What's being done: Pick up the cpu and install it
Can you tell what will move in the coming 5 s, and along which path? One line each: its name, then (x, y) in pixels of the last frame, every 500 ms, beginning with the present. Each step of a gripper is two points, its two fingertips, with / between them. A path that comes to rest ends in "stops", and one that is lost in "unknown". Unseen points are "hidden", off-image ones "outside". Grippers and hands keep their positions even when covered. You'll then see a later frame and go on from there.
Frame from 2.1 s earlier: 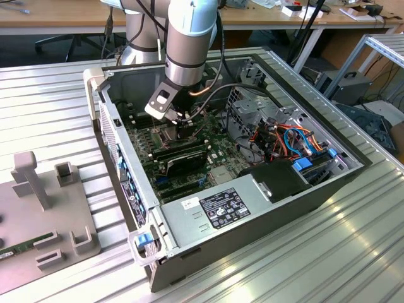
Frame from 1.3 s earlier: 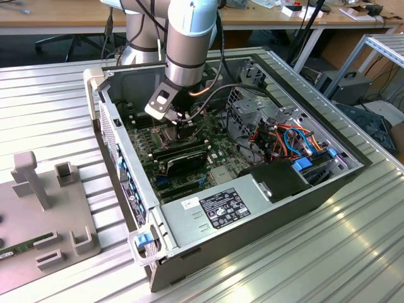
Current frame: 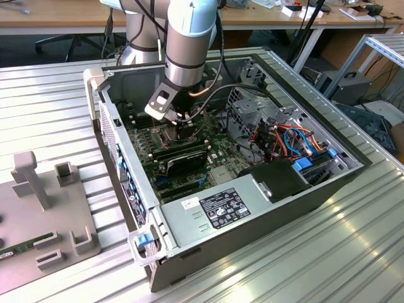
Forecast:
gripper: (179, 140)/(172, 128) (179, 140)/(172, 127) (180, 141)/(172, 126) (180, 140)/(172, 126) (181, 137)/(173, 122) (181, 136)/(173, 121) stops

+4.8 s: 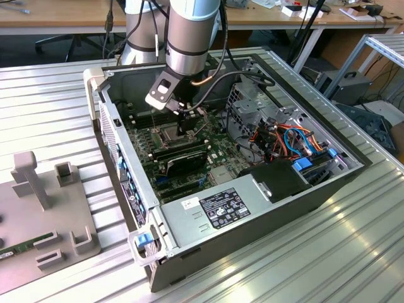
gripper: (181, 134)/(173, 119) (181, 134)/(173, 119) (181, 133)/(174, 120) (179, 129)/(176, 124) (177, 127)/(177, 127) (177, 128)/(177, 128) (176, 130)/(176, 130) stops

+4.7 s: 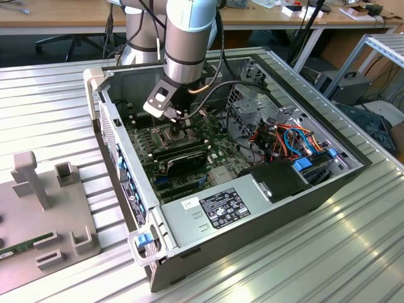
gripper: (175, 132)/(175, 132) (175, 133)/(175, 133) (175, 133)/(175, 133) (175, 134)/(175, 133) (176, 130)/(176, 130) (177, 127)/(176, 127) stops

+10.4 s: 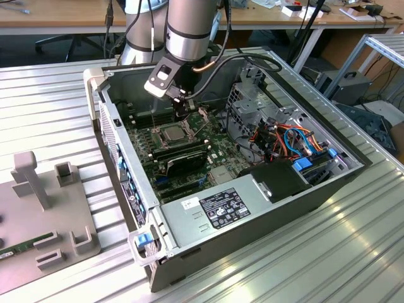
gripper: (178, 119)/(178, 119) (178, 118)/(178, 118) (178, 117)/(178, 116) (179, 116)/(179, 116) (181, 116)/(181, 116) (182, 115)/(181, 115) (182, 115)/(182, 115) (185, 114)/(185, 114) (190, 113)/(190, 113) (197, 112)/(197, 111) (205, 110)/(205, 110)

